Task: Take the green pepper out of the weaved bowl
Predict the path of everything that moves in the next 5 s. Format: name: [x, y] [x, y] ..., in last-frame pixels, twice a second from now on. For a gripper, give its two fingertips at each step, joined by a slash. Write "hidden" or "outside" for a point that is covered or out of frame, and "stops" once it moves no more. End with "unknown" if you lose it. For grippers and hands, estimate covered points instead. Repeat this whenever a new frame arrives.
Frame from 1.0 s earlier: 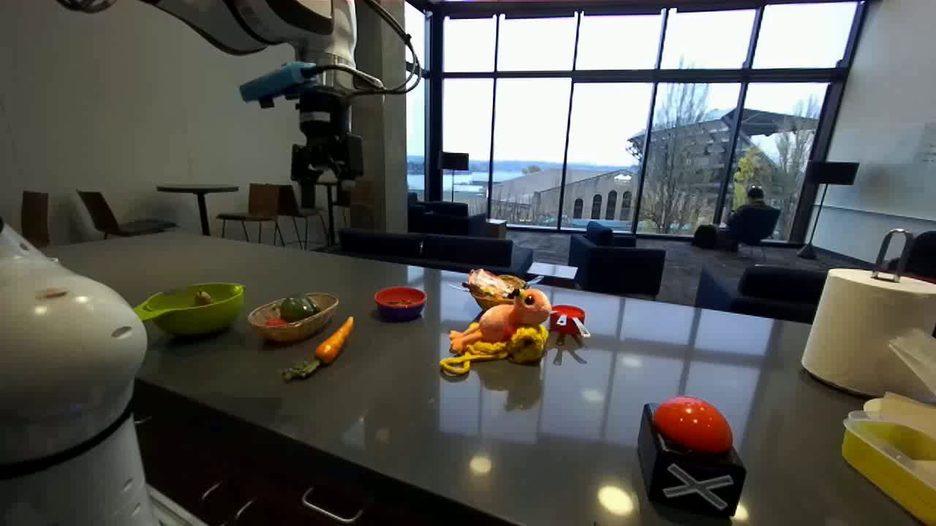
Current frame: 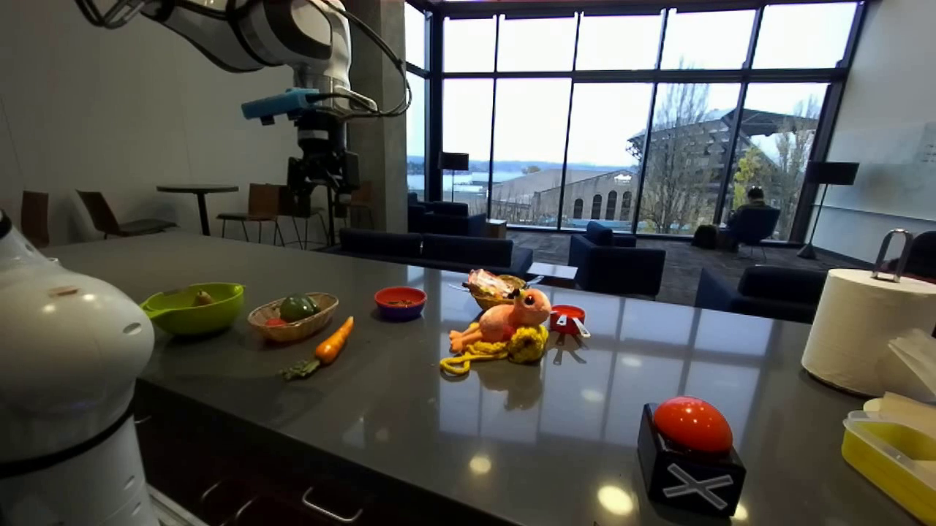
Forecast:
gripper: [340, 219]/[306, 219] [324, 238]/[289, 235] [301, 251]/[272, 247] [288, 264]/[274, 259] [314, 274]/[312, 269] [296, 279]/[299, 276] [281, 283]/[283, 280] [290, 293]/[288, 286] [292, 302]/[289, 294] [296, 307]/[292, 300] [298, 311]/[293, 304]

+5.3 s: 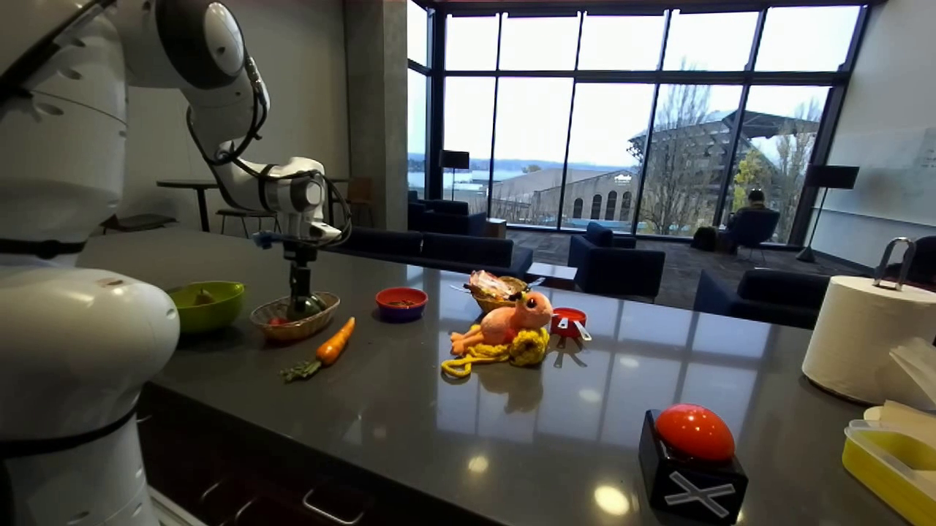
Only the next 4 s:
green pepper: [304, 308] [308, 290] [319, 273] [348, 277] [375, 297] [372, 314] [363, 332] stops
gripper: [300, 310]/[295, 303] [305, 295]/[298, 290] [311, 269]/[299, 266] [352, 275]/[330, 271] [383, 300]/[355, 294] [381, 314]/[351, 308] [370, 337]/[340, 330] [369, 325]/[337, 318] [361, 293]/[329, 287]

